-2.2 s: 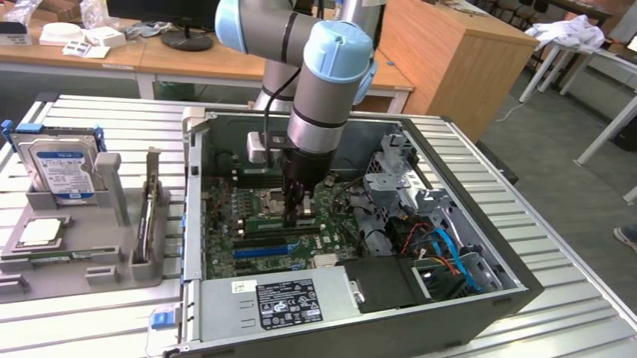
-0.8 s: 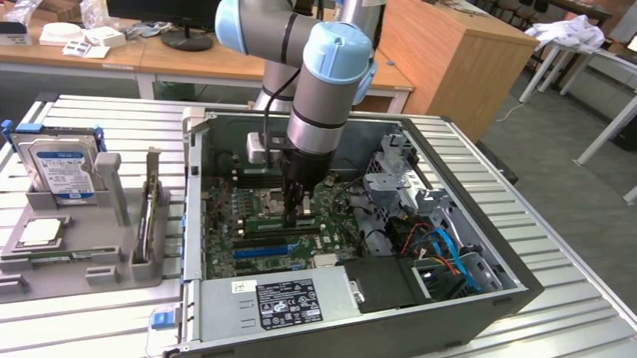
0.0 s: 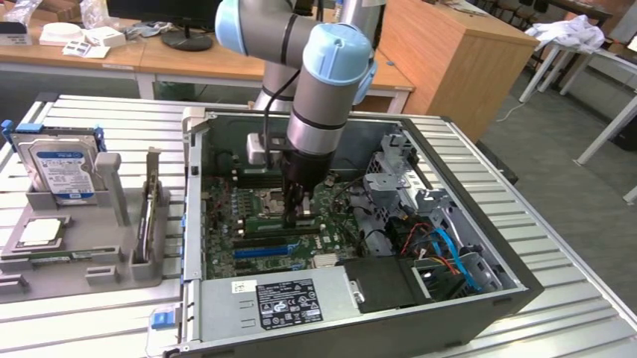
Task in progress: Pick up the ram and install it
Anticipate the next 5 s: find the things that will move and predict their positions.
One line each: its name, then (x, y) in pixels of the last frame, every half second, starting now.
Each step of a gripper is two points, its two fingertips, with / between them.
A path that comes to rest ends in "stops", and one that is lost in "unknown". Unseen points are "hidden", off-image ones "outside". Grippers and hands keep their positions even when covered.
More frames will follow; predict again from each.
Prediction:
black robot gripper: (290, 227)/(289, 223) (289, 227)/(288, 223) (289, 227)/(288, 223) (289, 228)/(288, 224) (289, 228)/(288, 224) (289, 228)/(288, 224) (289, 230)/(287, 224) (292, 234)/(286, 218) (292, 231)/(286, 214) (293, 227)/(286, 210) (294, 221)/(287, 203)

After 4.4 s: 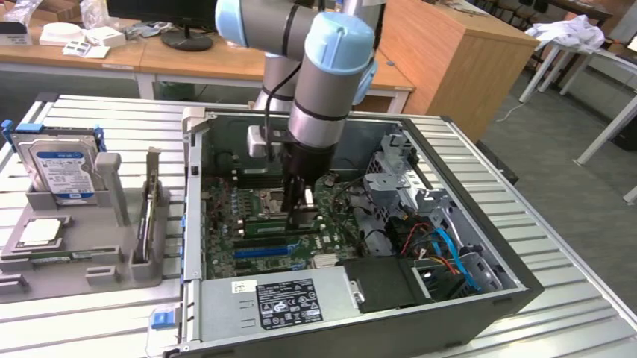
black robot gripper: (293, 229)/(286, 211) (293, 223)/(287, 205) (294, 216)/(288, 198) (295, 214)/(289, 196) (295, 213)/(289, 197) (293, 208)/(290, 200) (293, 205)/(292, 201) (293, 203)/(292, 199) (294, 200)/(293, 197) stops

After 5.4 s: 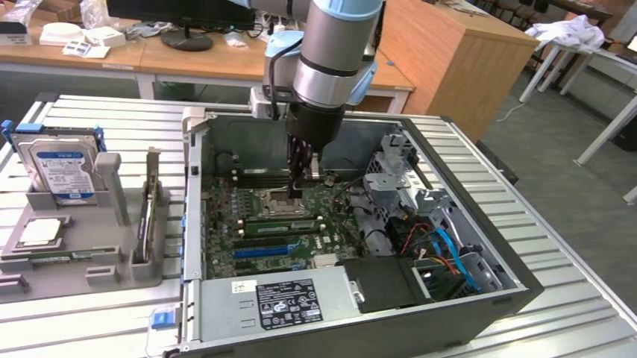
black robot gripper: (295, 197)/(294, 194) (295, 197)/(294, 194) (295, 197)/(294, 194) (295, 197)/(294, 194) (295, 197)/(294, 194) (295, 197)/(294, 194) (298, 197)/(297, 194) (305, 196)/(304, 193) (317, 196)/(316, 193) stops

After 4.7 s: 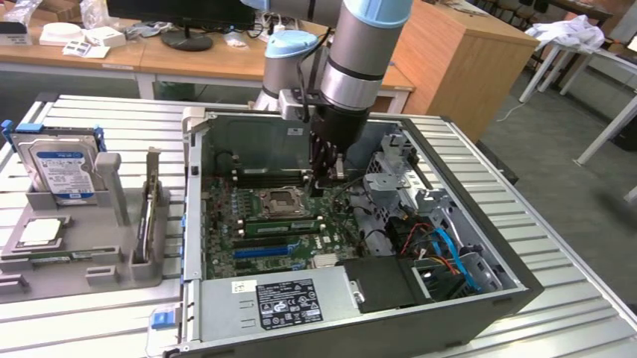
black robot gripper: (317, 196)/(316, 193) (318, 196)/(317, 193) (319, 197)/(318, 194) (320, 200)/(319, 197) (320, 203)/(319, 200) (321, 206)/(320, 203) (320, 210)/(319, 207) (317, 214)/(316, 211) (316, 217)/(315, 214) stops

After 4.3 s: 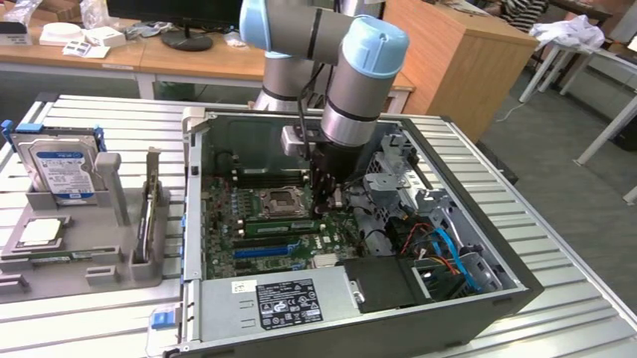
black robot gripper: (316, 219)/(315, 216) (314, 219)/(313, 216) (313, 219)/(312, 216) (312, 219)/(311, 216) (311, 219)/(310, 216) (307, 219)/(306, 216) (302, 219)/(301, 216) (295, 219)/(294, 216) (286, 219)/(285, 216) (275, 219)/(275, 216) (269, 220)/(269, 217)

